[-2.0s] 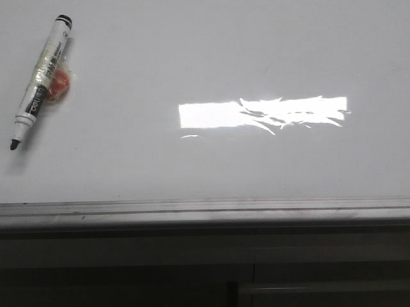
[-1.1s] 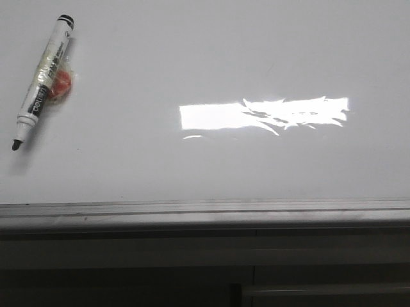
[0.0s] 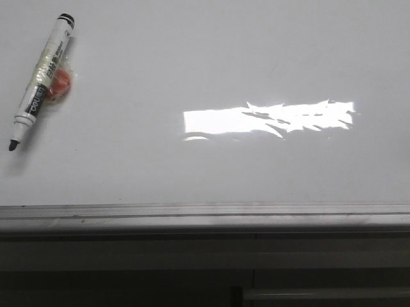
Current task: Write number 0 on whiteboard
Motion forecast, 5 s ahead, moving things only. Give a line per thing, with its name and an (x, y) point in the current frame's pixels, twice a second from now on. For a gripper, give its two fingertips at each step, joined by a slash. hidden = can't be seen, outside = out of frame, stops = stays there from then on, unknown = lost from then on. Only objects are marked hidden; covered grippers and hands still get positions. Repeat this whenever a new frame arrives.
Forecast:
white marker with taped red magnet: (44, 79) (37, 74) (37, 74) (37, 74) (37, 74) (37, 74) (37, 74) (37, 74) (37, 74) (44, 72) (68, 37)
left gripper: outside outside outside outside outside outside outside outside (49, 99)/(14, 106) (49, 105)/(24, 101) (64, 82)/(46, 62)

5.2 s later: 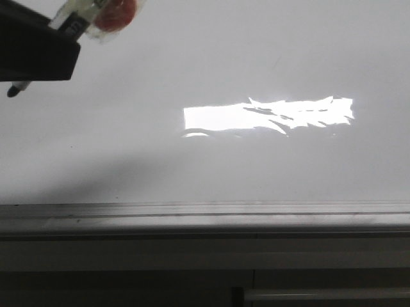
white marker with taped red magnet: (83, 12) (116, 17) (148, 22) (172, 31) (186, 30) (185, 30) (177, 52) (172, 67) (172, 70) (190, 74) (235, 84)
left gripper: (76, 61)/(56, 35) (102, 76)/(84, 39) (129, 90)/(112, 44) (151, 103)/(134, 54) (165, 102)/(147, 53) (164, 98)/(147, 51) (151, 115)/(137, 70) (139, 132)/(127, 73) (132, 143)/(119, 64) outside outside
right gripper: outside outside outside outside outside (243, 8)/(251, 1) (246, 9)/(252, 2) (249, 11)/(255, 4) (252, 12)/(258, 5) (260, 27)/(267, 18) (295, 67)/(304, 54)

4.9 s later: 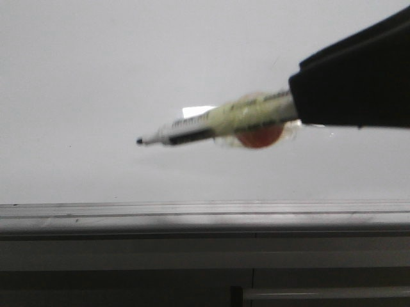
white marker with taped red magnet: (241, 116) (201, 28) (194, 28) (199, 25) (218, 14) (226, 29) (187, 57) (146, 13) (110, 106) (88, 107) (88, 89)
left gripper: outside outside outside outside outside outside outside outside outside (58, 142)/(53, 59) (72, 126)/(69, 75)
right gripper: (295, 100)/(306, 83) (246, 11)/(255, 4) (224, 11)/(233, 4) (223, 8)/(232, 2) (222, 6)/(231, 1) outside (218, 55)/(229, 51) (190, 18)/(203, 13) (165, 111)/(180, 103) (145, 109)/(161, 101) (141, 87)/(158, 81)

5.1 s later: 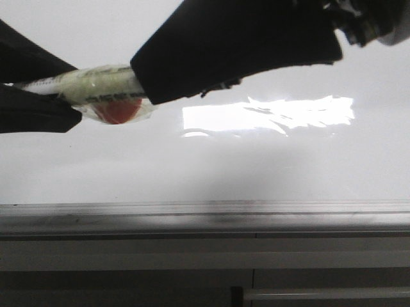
white marker with taped red magnet: (88, 86) (73, 40) (51, 49) (52, 55) (52, 61) (51, 64) (49, 63) stops
left gripper: (76, 122)/(73, 79) (63, 79)/(47, 44) (58, 83)/(36, 45) (73, 74)/(48, 65) (87, 65)/(60, 85) (85, 59)/(57, 72) (70, 55)/(43, 37) (56, 51)/(30, 3) outside outside outside
right gripper: (142, 83)/(158, 77) (122, 23)/(218, 14) outside outside outside outside outside outside outside outside outside

